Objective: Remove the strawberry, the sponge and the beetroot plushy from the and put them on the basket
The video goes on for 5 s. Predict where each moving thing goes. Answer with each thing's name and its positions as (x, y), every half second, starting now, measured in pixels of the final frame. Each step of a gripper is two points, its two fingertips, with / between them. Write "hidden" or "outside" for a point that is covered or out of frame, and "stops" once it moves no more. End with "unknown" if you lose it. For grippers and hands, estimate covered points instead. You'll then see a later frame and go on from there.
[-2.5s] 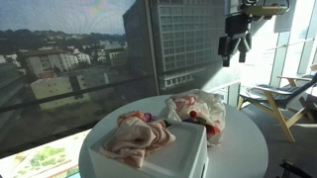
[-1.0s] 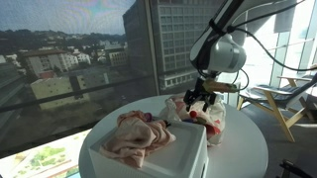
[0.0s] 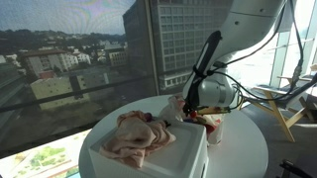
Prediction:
red strawberry: (193, 114) (192, 114) (191, 112) hidden hidden hidden (196, 113) (202, 114) (198, 115) (189, 117) (183, 119)
gripper: (201, 115)/(187, 116) (200, 111)/(186, 112) (199, 108)/(186, 109) (198, 109)/(185, 110) (198, 111)/(187, 112) (193, 113)/(187, 113) (198, 112)/(191, 113) (205, 113)/(196, 116) (204, 110)/(198, 116) (189, 108)/(182, 115) (184, 119)/(179, 125)

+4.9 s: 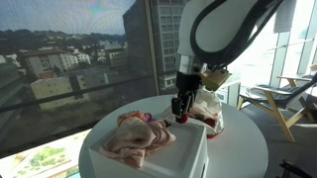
red strawberry: (183, 119) (181, 120) (180, 122) stops
gripper: (185, 116)/(179, 122) (182, 121)/(174, 128) (184, 110)/(173, 116) (200, 102)/(186, 104) (209, 110)/(195, 112) (209, 117)/(195, 119) (202, 116)/(188, 118) (196, 120)/(182, 120) (194, 122)/(182, 122) (190, 123)/(184, 123) (190, 121)/(187, 122)

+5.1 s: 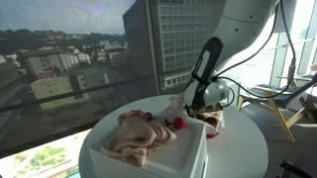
blue sponge: (194, 116) (200, 108) (212, 104) (196, 113) (180, 121) (166, 129) (162, 130) (160, 128) stops
gripper: (191, 119)/(188, 119) (199, 108)/(196, 108) (210, 105)/(207, 107) (190, 98)/(187, 100) (163, 116)/(161, 119) (160, 130)/(153, 139) (160, 111)/(149, 121) (188, 89)/(175, 93) (210, 95)/(195, 96) (207, 107)/(192, 108) (209, 115)/(195, 116)

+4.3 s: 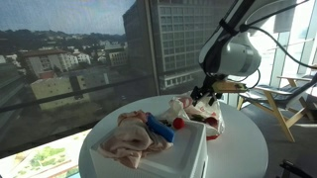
beetroot plushy: (207, 121) (207, 121) (208, 121) (207, 121) (207, 121) (207, 121) (207, 121) (207, 121) (206, 120) (204, 118) (202, 112)
gripper: (209, 105)/(194, 106) (207, 112)/(193, 113) (212, 120)/(198, 121) (207, 121)/(200, 121) (206, 117)/(204, 117) (208, 109)/(205, 109) (215, 110)/(208, 111) (218, 116)/(203, 118) (214, 122)/(204, 124) (209, 121)/(206, 122) (203, 110)/(201, 111)

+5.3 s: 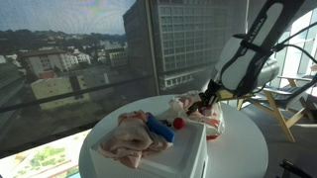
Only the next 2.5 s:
beetroot plushy: (200, 108) (192, 95) (185, 86) (186, 98) (188, 110) (189, 119)
gripper: (207, 107)/(204, 107) (210, 100)/(208, 101) (189, 80)/(187, 81) (171, 92)/(170, 94) (177, 93)/(176, 96) (184, 84)/(181, 92)

